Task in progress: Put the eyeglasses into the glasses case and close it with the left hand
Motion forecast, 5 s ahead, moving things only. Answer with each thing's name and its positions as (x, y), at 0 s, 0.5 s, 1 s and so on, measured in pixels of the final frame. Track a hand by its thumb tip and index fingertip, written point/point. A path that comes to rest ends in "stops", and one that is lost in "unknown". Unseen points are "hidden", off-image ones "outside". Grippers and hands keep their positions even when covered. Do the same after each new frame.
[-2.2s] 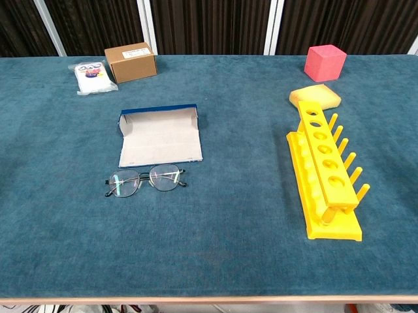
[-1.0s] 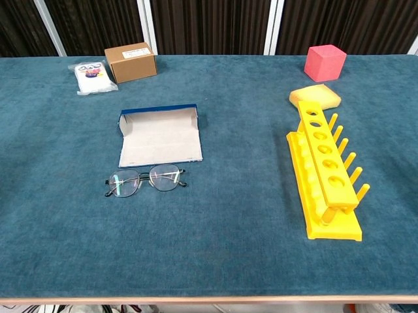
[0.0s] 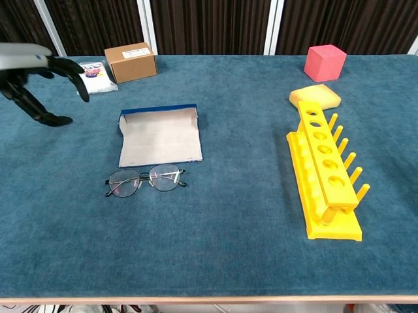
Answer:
wire-frame eyeglasses: (145, 181) (145, 181) (145, 181) (145, 181) (145, 181) (146, 181) (143, 179) (142, 172) (147, 148) (153, 123) (160, 121)
five-fingered robot hand: (71, 121)/(87, 100) (116, 152)/(125, 136) (131, 166)/(136, 152) (139, 176)/(141, 166) (147, 182)/(145, 175) (147, 179)/(145, 173) (144, 176)/(143, 171) (141, 170)/(142, 165) (144, 147)/(145, 142) (149, 125)/(150, 120) (156, 124)/(158, 119)

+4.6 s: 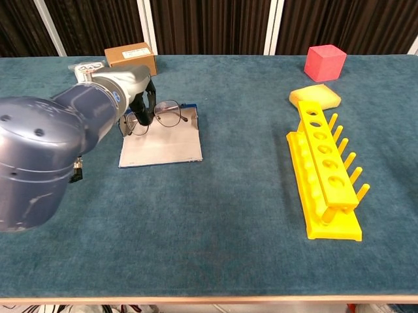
wire-frame eyeglasses: (154, 118) (162, 121) (160, 132) stops
five-fingered robot hand: (150, 121)/(152, 115) (157, 125)/(159, 119) (157, 129)/(159, 125) (160, 130)/(161, 124) (164, 120)/(168, 102) (156, 139)/(170, 96) (147, 161)/(162, 125) stops

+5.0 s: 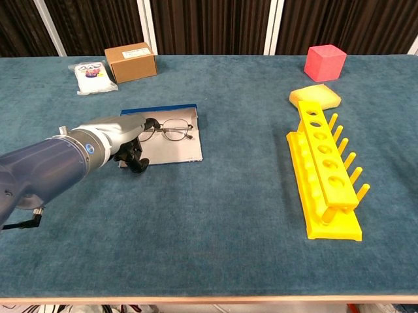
wire-frame eyeglasses: (160, 130) (159, 127) (158, 125) (158, 125) (158, 125) (158, 124) (156, 123) stops
five-fingered robot hand: (148, 161)/(159, 127) (147, 157)/(157, 123) (146, 150)/(156, 115) (146, 152)/(158, 118) (147, 154)/(158, 120) (146, 155)/(157, 120) (144, 153)/(154, 120) (143, 149)/(153, 117) (147, 149)/(157, 115) (149, 156)/(163, 113) (145, 176)/(163, 124)

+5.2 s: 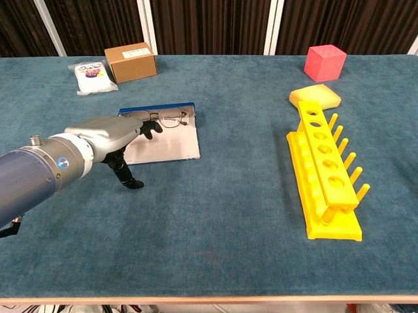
blue glasses case: (158, 134) (158, 134) (158, 134) (159, 132) (159, 131) (160, 123) (160, 117) stops
five-fingered robot hand: (142, 185)/(161, 131) (145, 173)/(165, 122) (144, 171)/(161, 125) (149, 166)/(161, 131) (150, 163)/(161, 129) (146, 153)/(159, 128) (144, 138)/(156, 115) (148, 132)/(155, 117) (150, 139)/(157, 124) (145, 134)/(150, 123) (141, 129)/(146, 122)

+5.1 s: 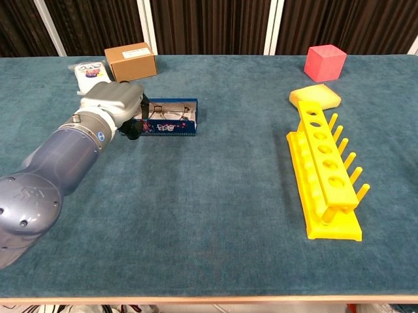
blue glasses case: (159, 117) (159, 117) (159, 117) (159, 117) (159, 117) (159, 117) (158, 118) (156, 120) (154, 119) (153, 108) (151, 112)
five-fingered robot hand: (140, 128)/(145, 121) (138, 128)/(144, 121) (136, 127)/(141, 120) (135, 129)/(141, 118) (134, 131)/(140, 118) (132, 129)/(137, 119) (133, 127)/(137, 118) (132, 124)/(136, 116) (131, 118)/(134, 110) (129, 99)/(132, 91) (128, 99)/(131, 92)

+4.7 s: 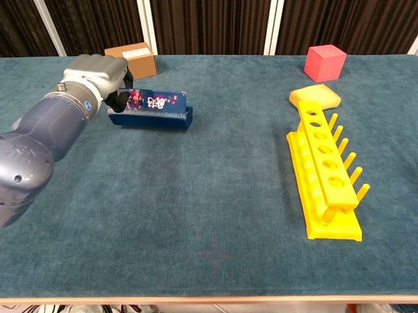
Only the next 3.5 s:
blue glasses case: (151, 109) (151, 114) (150, 116) stops
five-fingered robot hand: (127, 96)/(129, 89) (129, 100)/(131, 93) (129, 102)/(132, 95) (132, 101)/(135, 94) (135, 101)/(138, 93) (134, 98)/(139, 80) (135, 90)/(141, 53) (113, 72)/(126, 27)

